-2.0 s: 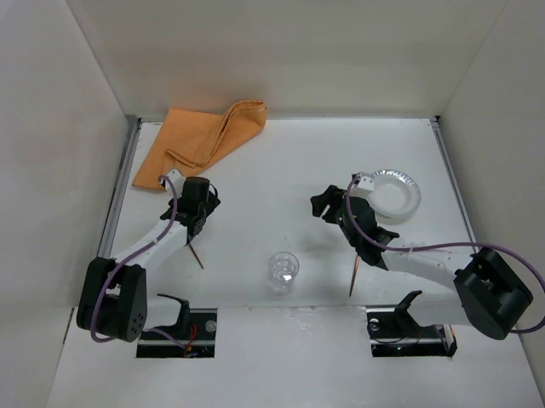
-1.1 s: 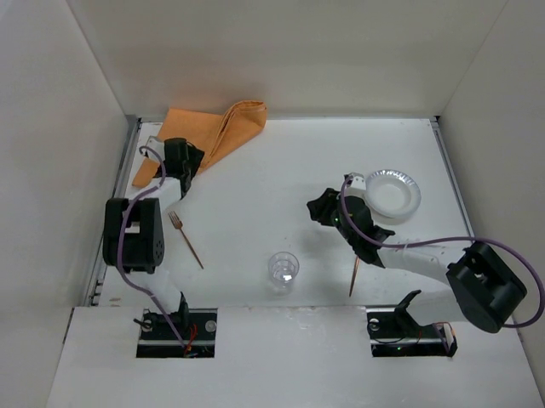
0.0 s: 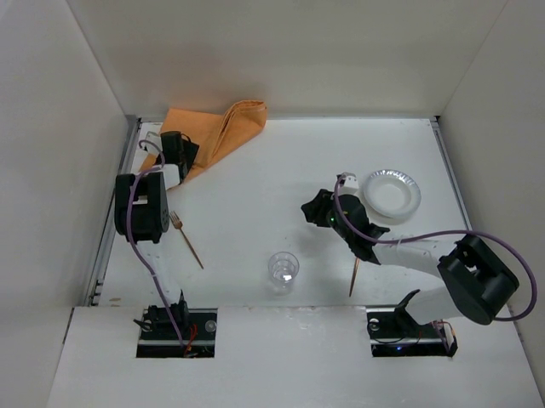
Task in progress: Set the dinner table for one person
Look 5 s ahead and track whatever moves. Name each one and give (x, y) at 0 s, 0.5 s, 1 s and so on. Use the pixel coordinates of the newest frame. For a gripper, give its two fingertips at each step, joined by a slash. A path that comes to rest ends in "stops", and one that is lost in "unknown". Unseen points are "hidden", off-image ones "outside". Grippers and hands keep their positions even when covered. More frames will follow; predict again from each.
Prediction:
orange cloth placemat: (201, 140) (201, 140) (202, 139) (204, 137) (206, 137) (212, 141) (237, 154) (277, 172) (278, 178) stops
robot's left gripper: (191, 161)/(196, 148) (190, 169)/(197, 156) (195, 165)/(200, 155) (205, 163)/(208, 155) (213, 157)/(214, 154) (243, 161)/(245, 158) (285, 182)/(287, 180) (327, 207)/(330, 205) (295, 199)/(305, 193) (212, 230)/(225, 217) (209, 219)/(217, 207)
robot's right gripper: (303, 206)/(312, 207) (301, 206)/(310, 207) (300, 206)/(310, 207) (299, 206)/(309, 207) (299, 206)/(309, 207) (300, 205)/(310, 206) (314, 196)/(325, 199) (335, 190)/(348, 196) (338, 194)/(354, 202) (333, 198)/(349, 207) (333, 207)/(348, 215)

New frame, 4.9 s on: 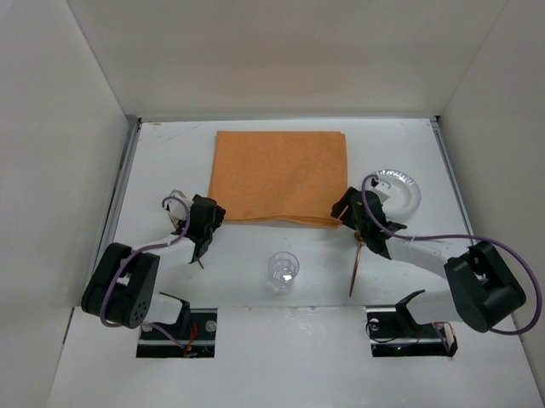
orange cloth placemat: (278, 178) (278, 178) (269, 180) (265, 179) (271, 181) (278, 191) (280, 193) (274, 191) stops
robot's left gripper: (209, 220)/(218, 207) (212, 210)/(213, 208) (210, 193)/(212, 191) (204, 196)/(206, 193) (206, 201)/(208, 198) (198, 217)/(202, 212) (214, 208)/(225, 200) (209, 216)/(218, 208) (207, 227)/(216, 219) (216, 218)/(227, 210) (221, 214)/(231, 206)
robot's right gripper: (334, 206)/(349, 214) (330, 211)/(342, 217) (325, 212)/(342, 219) (317, 214)/(319, 215) (337, 179)/(338, 180) (337, 210)/(352, 218) (336, 215)/(351, 222) (330, 210)/(332, 210) (335, 213)/(338, 214) (337, 201)/(346, 204) (332, 221)/(347, 225)

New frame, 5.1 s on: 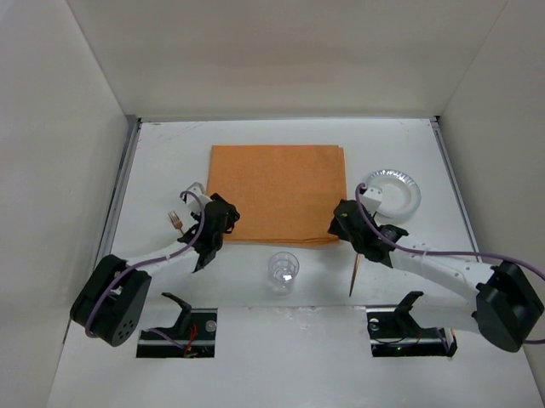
white plate: (392, 194) (392, 194) (392, 194) (392, 194) (392, 194) (392, 194) (392, 194) (392, 193) (391, 192) (383, 192) (338, 178)
robot's left gripper: (222, 213)/(233, 206) (221, 216)/(231, 208) (218, 215)/(228, 207) (216, 219)/(225, 211) (219, 221)/(227, 213) (216, 226)/(225, 218) (215, 212)/(225, 205) (216, 214)/(226, 207) stops
robot's right gripper: (333, 222)/(348, 226) (332, 221)/(333, 221) (321, 215)/(326, 215) (326, 224)/(326, 224) (333, 232)/(333, 232) (334, 218)/(344, 223) (397, 193)/(405, 206) (405, 207)/(410, 222) (396, 207)/(397, 211) (398, 206)/(398, 208) (345, 185)/(346, 186)

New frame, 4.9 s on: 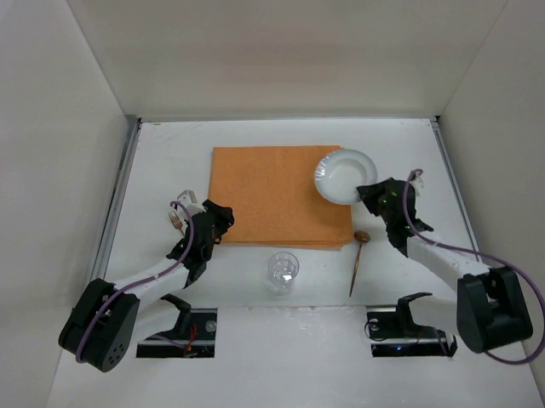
white plate: (346, 177) (297, 182) (276, 188) (273, 192) stops
clear drinking glass: (284, 269) (284, 269) (284, 269) (284, 269) (284, 269) (284, 269) (284, 267) (291, 243) (308, 192) (322, 148) (322, 158)
robot's right gripper: (358, 188)/(359, 189) (297, 190)/(299, 191) (290, 195)/(292, 196) (284, 192)/(291, 199) (301, 206)/(306, 208) (295, 245)/(305, 241) (292, 259)/(298, 255) (296, 247)/(296, 247) (328, 162)/(328, 162) (337, 146)/(337, 146) (335, 154)/(337, 155)

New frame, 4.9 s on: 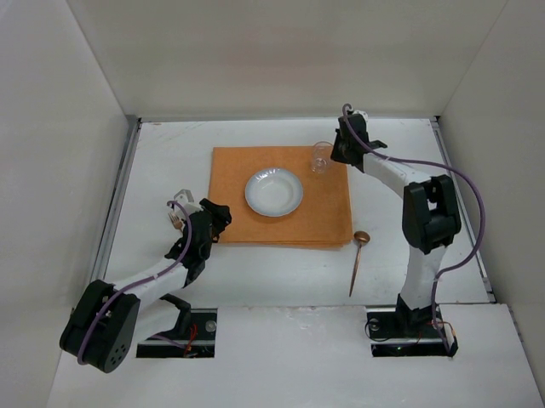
copper spoon: (358, 261) (358, 261) (358, 261) (358, 261) (358, 260) (347, 225) (331, 211) (320, 205) stops
robot's left gripper: (216, 213)/(226, 206) (215, 213)/(225, 206) (218, 214)/(227, 207) (219, 215)/(229, 208) (218, 214)/(227, 206) (217, 214)/(226, 207) (217, 214)/(225, 206) (216, 214)/(225, 206) (216, 213)/(225, 205) (213, 204)/(216, 202) (184, 240)/(192, 235)
robot's right gripper: (335, 155)/(336, 155) (335, 148)/(346, 151) (359, 222)/(362, 223) (358, 257)/(363, 260) (358, 259)/(358, 259) (347, 219)/(347, 219) (319, 205)/(319, 205) (320, 203)/(320, 203) (318, 196)/(327, 197) (325, 202)/(325, 202) (322, 202)/(324, 203)

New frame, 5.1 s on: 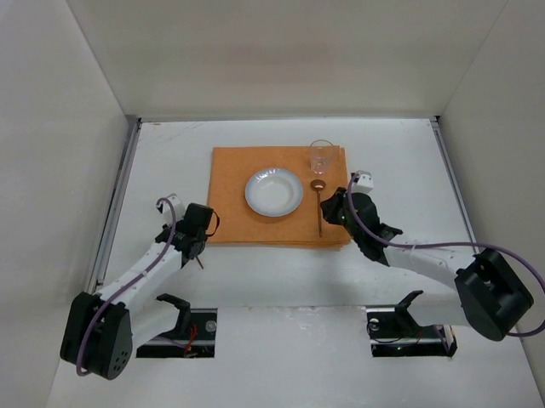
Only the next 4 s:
copper fork: (186, 239) (188, 239) (187, 238) (217, 192) (230, 192) (232, 199) stops
robot's left gripper: (184, 242)/(192, 237) (188, 243)/(192, 240) (185, 241)/(188, 239) (216, 187)/(220, 186) (231, 194)/(234, 194) (231, 202)/(235, 203) (230, 205)/(234, 205) (224, 195)/(235, 195) (176, 218)/(187, 208)
robot's right gripper: (322, 202)/(323, 203) (320, 205)/(323, 205) (320, 207)/(322, 207) (322, 203)/(327, 204) (326, 199)/(333, 201) (326, 200)/(334, 202) (326, 201)/(334, 203) (326, 201)/(334, 203) (357, 197)/(361, 200)

